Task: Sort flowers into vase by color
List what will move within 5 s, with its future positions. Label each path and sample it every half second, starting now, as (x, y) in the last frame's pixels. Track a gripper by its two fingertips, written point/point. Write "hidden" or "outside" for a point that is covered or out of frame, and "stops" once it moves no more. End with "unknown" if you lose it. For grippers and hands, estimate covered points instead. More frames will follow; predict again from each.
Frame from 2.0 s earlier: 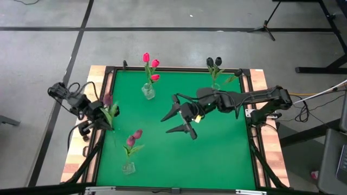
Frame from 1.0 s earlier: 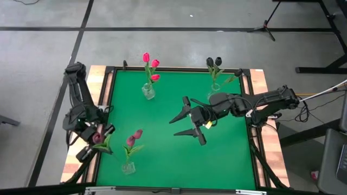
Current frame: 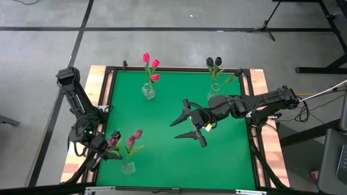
mauve tulip with green leaves: (115, 148) (123, 146) (127, 146) (128, 147) (129, 147) (124, 153) (124, 149) (124, 146) stops
robot's left gripper: (121, 160)/(121, 160) (125, 157)/(125, 157) (126, 157)/(126, 157) (127, 157)/(127, 157) (127, 156)/(126, 158) (123, 159)/(120, 164) (122, 158)/(119, 163) (119, 151)/(115, 155) (95, 133)/(88, 136) (53, 126)/(46, 127) (35, 130)/(30, 129)
robot's right gripper: (174, 137)/(170, 126) (175, 139)/(171, 127) (175, 139)/(171, 128) (176, 139)/(172, 128) (177, 141)/(172, 131) (178, 143)/(173, 133) (179, 143)/(174, 133) (179, 143)/(175, 133) (190, 111)/(190, 99) (212, 111)/(206, 100) (212, 100)/(206, 91)

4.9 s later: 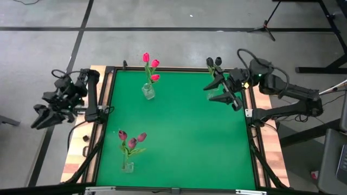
robot's left gripper: (37, 130)/(32, 129) (42, 136)/(38, 134) (48, 141)/(44, 140) (82, 140)/(75, 142) (80, 147)/(74, 149) (82, 143)/(75, 145) (98, 134)/(92, 137) (102, 136)/(96, 139) (111, 132)/(105, 135) (116, 129)/(111, 133) (131, 119)/(128, 123)
robot's right gripper: (209, 100)/(204, 91) (227, 101)/(223, 91) (230, 103)/(227, 94) (228, 105)/(225, 97) (226, 109)/(222, 101) (229, 111)/(225, 103) (228, 111)/(224, 103) (228, 112)/(224, 104) (229, 112)/(225, 104) (222, 113)/(219, 105) (219, 114)/(217, 107)

